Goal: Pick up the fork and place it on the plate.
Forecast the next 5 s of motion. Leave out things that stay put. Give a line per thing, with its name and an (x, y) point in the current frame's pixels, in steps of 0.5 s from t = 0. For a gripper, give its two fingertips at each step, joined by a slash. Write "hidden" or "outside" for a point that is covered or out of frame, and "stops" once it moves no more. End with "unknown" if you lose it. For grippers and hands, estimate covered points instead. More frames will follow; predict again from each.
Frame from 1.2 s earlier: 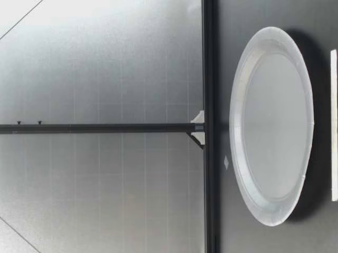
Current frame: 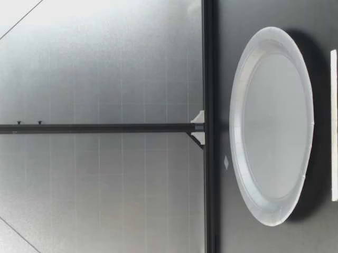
clear plastic fork: hidden hidden hidden hidden hidden hidden hidden (121, 140) hidden hidden (8, 84)
robot's left gripper: outside outside (118, 231)/(114, 248) (298, 208)/(322, 218) outside outside outside outside outside outside outside
robot's right gripper: outside outside outside outside outside outside outside outside outside (24, 80)/(47, 93) (42, 95)/(55, 101)

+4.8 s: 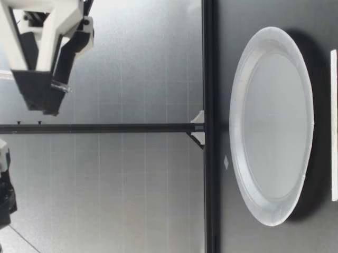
clear plastic fork: (11, 75) (5, 96) (4, 94) (1, 91) hidden (202, 11) (248, 13) (278, 16) (282, 17) (286, 19) (287, 20)
robot's left gripper: outside outside outside outside (43, 161)/(15, 185) (57, 160)/(32, 183) (66, 159)/(45, 182) (70, 161)/(50, 184) (78, 165)/(60, 190) (65, 163)/(46, 185) (72, 246)/outside
robot's right gripper: (35, 94)/(52, 102) (45, 96)/(55, 101) (43, 95)/(46, 98) (22, 80)/(27, 83) outside outside outside outside outside (107, 63)/(118, 64) outside

